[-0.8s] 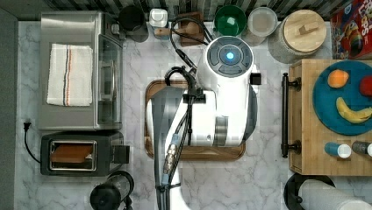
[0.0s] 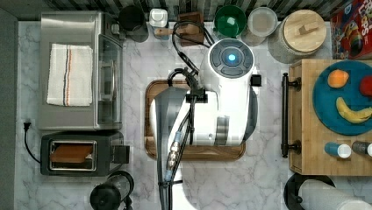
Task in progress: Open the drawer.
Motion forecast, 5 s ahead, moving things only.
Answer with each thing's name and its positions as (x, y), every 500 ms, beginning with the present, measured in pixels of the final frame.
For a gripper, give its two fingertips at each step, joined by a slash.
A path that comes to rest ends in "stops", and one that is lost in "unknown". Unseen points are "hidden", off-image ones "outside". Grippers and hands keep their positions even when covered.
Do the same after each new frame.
gripper: (220, 105)/(199, 84) (229, 108)/(203, 97) (251, 113)/(225, 107) (276, 104)/(248, 101) (284, 100)/(256, 101) (294, 100)/(266, 102) (302, 103)/(275, 105) (296, 104)/(271, 105) (292, 105)/(267, 106) (290, 106)/(266, 107) (290, 108)/(265, 108)

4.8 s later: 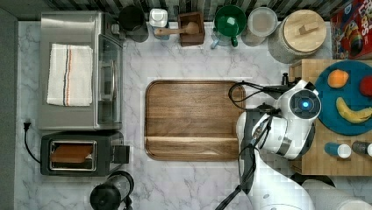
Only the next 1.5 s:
wooden drawer with black handle: (325, 117) (311, 117) (296, 117) (281, 117)
gripper: (290, 108)/(266, 108) (289, 109)/(265, 107) (274, 108)/(250, 107) (245, 106)/(222, 106)

